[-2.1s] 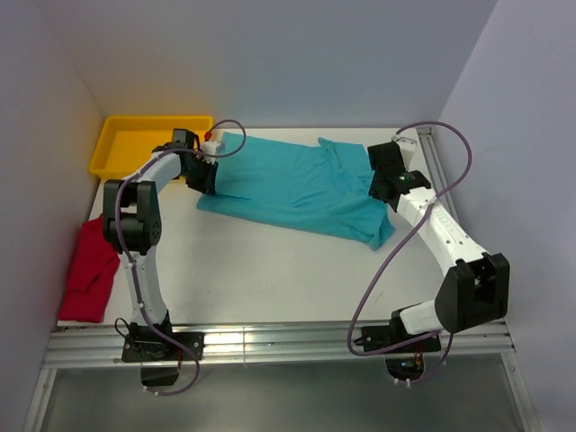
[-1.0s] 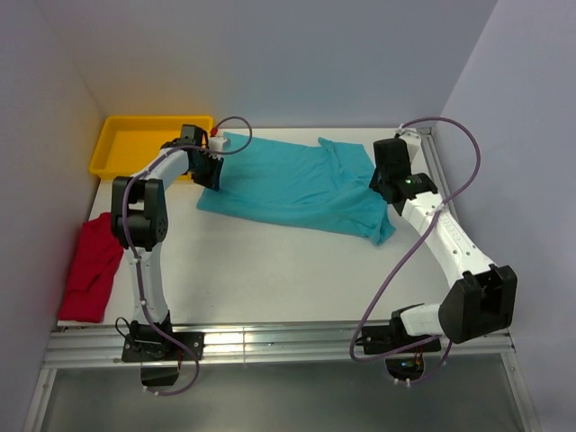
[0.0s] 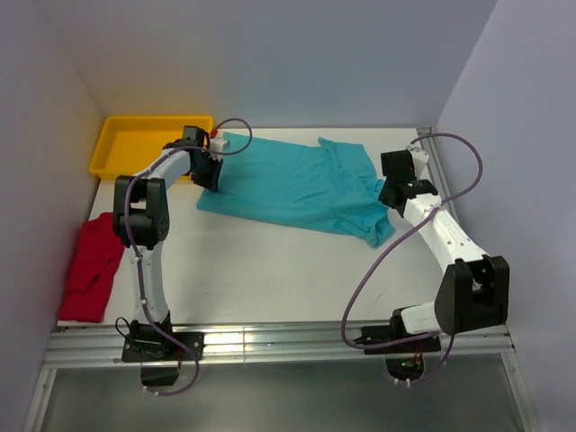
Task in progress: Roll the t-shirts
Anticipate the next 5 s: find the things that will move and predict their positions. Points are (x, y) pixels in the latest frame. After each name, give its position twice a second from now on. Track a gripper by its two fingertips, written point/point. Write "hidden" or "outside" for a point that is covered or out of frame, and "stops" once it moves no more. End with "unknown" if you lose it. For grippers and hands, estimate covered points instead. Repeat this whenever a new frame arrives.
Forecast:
robot's left gripper: (214, 189)/(216, 190) (214, 189)/(216, 190) (214, 189)/(217, 190) (212, 187)/(219, 189) (209, 170)/(217, 174) (201, 181)/(209, 185) (198, 183)/(206, 186) (198, 184)/(206, 187) (194, 200)/(202, 204) (189, 203)/(200, 205) (200, 202)/(204, 202)
robot's right gripper: (394, 199)/(394, 199) (383, 185)/(383, 185) (374, 191)/(374, 191) (368, 185)/(385, 189) (369, 217)/(379, 221) (363, 242)/(371, 245) (367, 239)/(376, 242) (375, 238)/(375, 238) (375, 228)/(375, 228) stops

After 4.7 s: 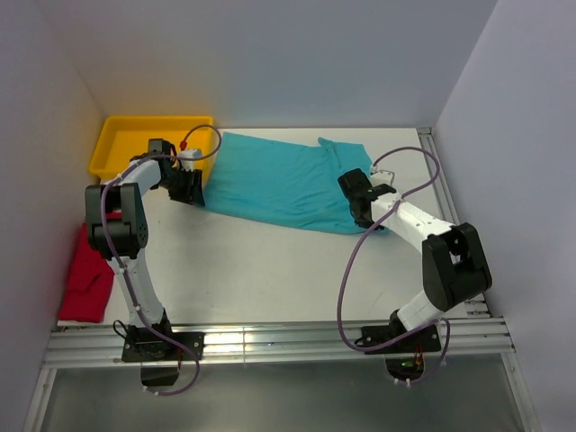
teal t-shirt: (301, 185) (301, 185) (296, 187) (293, 193) (290, 195) (289, 196) stops
robot's left gripper: (194, 203)/(204, 204) (204, 204)/(204, 204) (197, 210)/(197, 210) (189, 221)/(189, 221) (184, 222)/(184, 222) (182, 223)/(182, 223) stops
robot's right gripper: (375, 225)/(375, 225) (377, 223)/(377, 223) (383, 231)/(383, 231) (379, 241)/(379, 241) (380, 242)/(383, 242) (388, 230)/(401, 236) (383, 245)/(389, 253) (383, 241)/(383, 241) (402, 235)/(402, 235) (398, 228)/(405, 234) (374, 243)/(381, 247)

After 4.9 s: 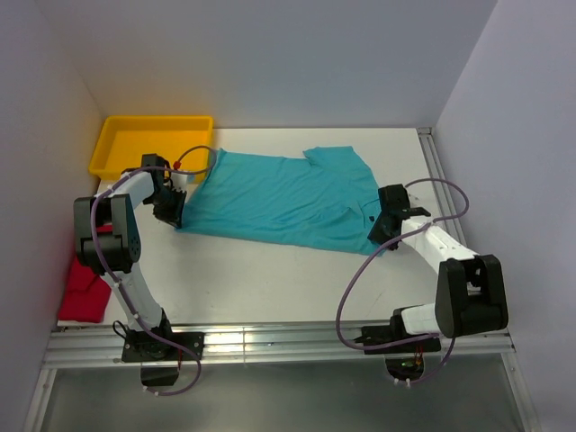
robot's left gripper: (179, 226)/(180, 227) (179, 227)/(179, 227) (179, 228)/(179, 228) (177, 229)/(180, 230) (169, 199)/(180, 202) (254, 163)/(263, 169) (313, 196)/(321, 203) (326, 208)/(332, 214) (327, 209)/(330, 212) stops
robot's right gripper: (374, 241)/(381, 245) (378, 253)/(378, 253) (383, 254)/(383, 254) (378, 263)/(385, 268) (373, 209)/(380, 213) (362, 211)/(368, 214) (359, 207)/(365, 210) stops

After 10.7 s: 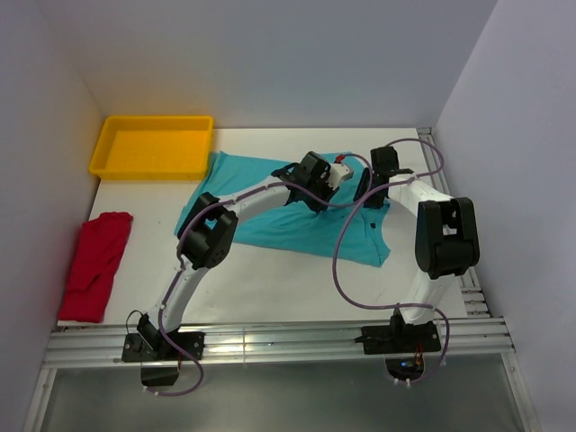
robot's left gripper: (327, 209)/(327, 209) (321, 206)/(321, 206) (315, 206)/(315, 206) (309, 195)/(316, 201) (266, 136)/(278, 142) (218, 147)/(231, 152) (214, 144)/(228, 150) (214, 144)/(228, 151) (216, 127)/(230, 134) (214, 127)/(229, 134) (174, 189)/(189, 196)
robot's right gripper: (356, 202)/(364, 205) (355, 205)/(363, 208) (354, 205)/(362, 208) (360, 201)/(368, 205) (359, 176)/(366, 180) (355, 177)/(362, 181) (364, 183)/(372, 187) (379, 196)/(389, 203) (371, 220)/(389, 230) (362, 229)/(382, 237) (367, 230)/(387, 239)

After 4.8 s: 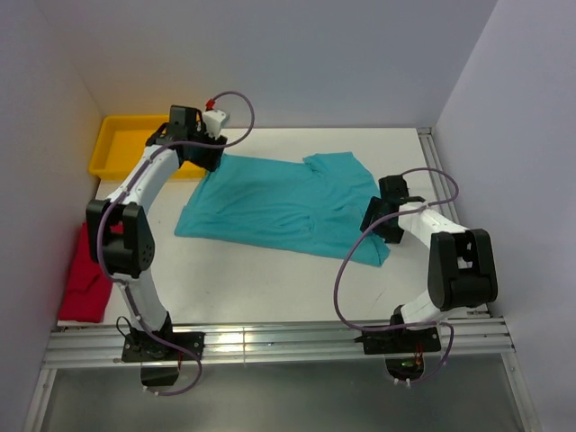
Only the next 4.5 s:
teal t-shirt: (292, 206) (292, 206) (292, 206) (292, 207) (295, 208) (296, 208) (296, 208) (296, 207) (305, 210) (310, 213)
robot's left gripper: (205, 157)/(218, 164) (156, 214)/(172, 219) (170, 231)/(185, 234) (176, 232)/(179, 233) (186, 239)/(186, 239) (186, 239)/(186, 239) (175, 229)/(189, 233) (187, 235)/(187, 235) (197, 239)/(197, 239) (192, 241)/(202, 245)
robot's right gripper: (365, 233)/(384, 240) (367, 236)/(386, 246) (367, 247)/(383, 258) (376, 255)/(383, 260) (392, 256)/(399, 261) (384, 244)/(402, 260) (376, 253)/(392, 265) (384, 256)/(384, 256) (405, 257)/(405, 257) (404, 256)/(413, 264)

